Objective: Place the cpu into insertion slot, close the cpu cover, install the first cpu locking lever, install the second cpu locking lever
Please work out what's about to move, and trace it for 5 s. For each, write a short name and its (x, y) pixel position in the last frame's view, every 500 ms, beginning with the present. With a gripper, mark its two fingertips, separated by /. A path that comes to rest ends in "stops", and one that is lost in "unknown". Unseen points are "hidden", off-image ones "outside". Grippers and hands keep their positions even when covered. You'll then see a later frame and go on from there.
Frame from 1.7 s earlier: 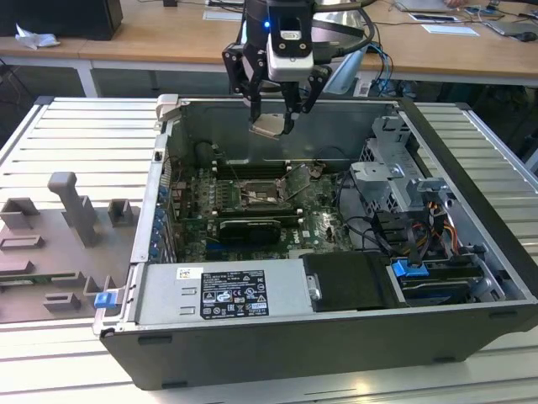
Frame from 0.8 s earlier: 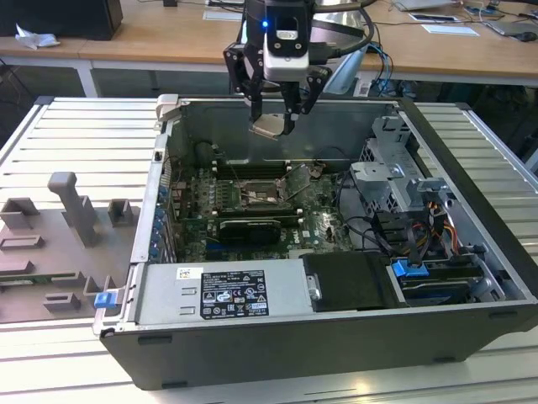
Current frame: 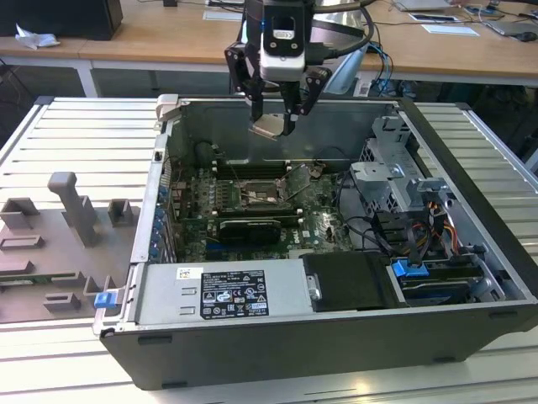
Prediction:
gripper: (286, 136)/(259, 126) (286, 137)/(260, 126) (286, 137)/(261, 126) (286, 138)/(261, 126) (286, 139)/(262, 126) (286, 139)/(262, 126) (286, 141)/(263, 127) (285, 142)/(264, 127) (285, 143)/(265, 128) stops

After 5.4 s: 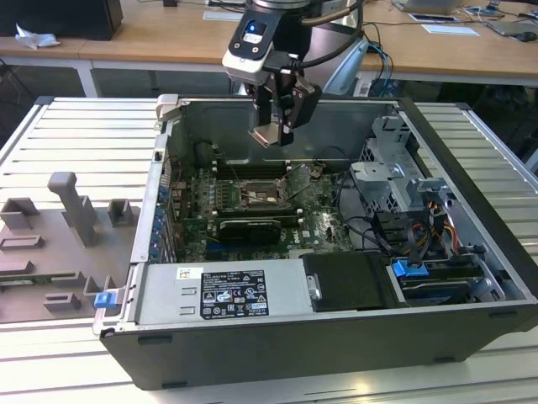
gripper: (283, 148)/(265, 132) (283, 149)/(266, 132) (282, 150)/(267, 133) (281, 151)/(267, 134) (281, 152)/(268, 134) (280, 153)/(268, 135) (279, 154)/(269, 136) (279, 155)/(269, 136) (278, 156)/(270, 138) stops

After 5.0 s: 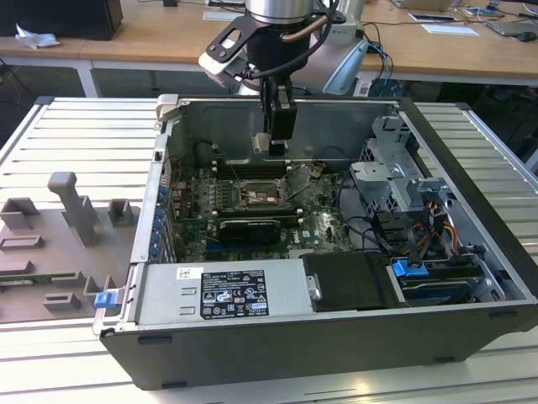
square silver CPU: (266, 143) (266, 146) (266, 148) (266, 151) (266, 152) (266, 154) (266, 157) (266, 160) (266, 163) (266, 169) (266, 173)
gripper: (276, 158)/(271, 140) (275, 160)/(271, 142) (275, 164)/(271, 146) (275, 166)/(271, 148) (275, 168)/(271, 149) (275, 169)/(271, 150) (274, 171)/(270, 152) (274, 173)/(270, 154) (275, 178)/(271, 159) (274, 183)/(271, 164) (274, 188)/(270, 170)

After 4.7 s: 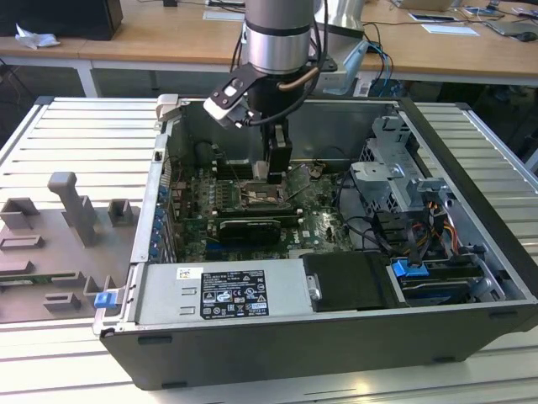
square silver CPU: (266, 171) (266, 175) (266, 179) (265, 182) (264, 184) (262, 185) (261, 187) stops
gripper: (274, 186)/(270, 167) (274, 190)/(270, 171) (273, 194)/(269, 176) (272, 196)/(269, 177) (271, 198)/(267, 179) (268, 198)/(265, 180) (266, 199)/(263, 182) (266, 202)/(263, 185) stops

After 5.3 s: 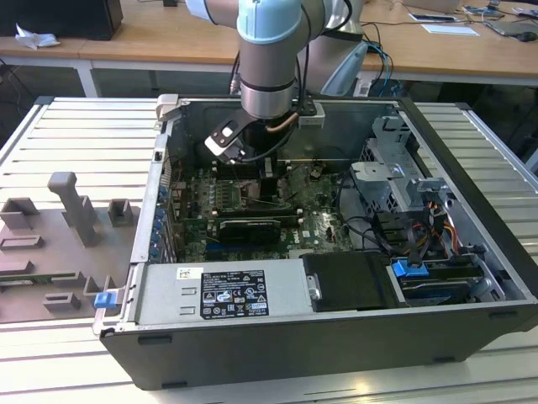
gripper: (265, 204)/(263, 187) (265, 205)/(263, 187) (265, 205)/(263, 188) (266, 206)/(263, 188) (266, 207)/(263, 187) (266, 204)/(263, 184) (266, 199)/(264, 187) (265, 193)/(265, 191) stops

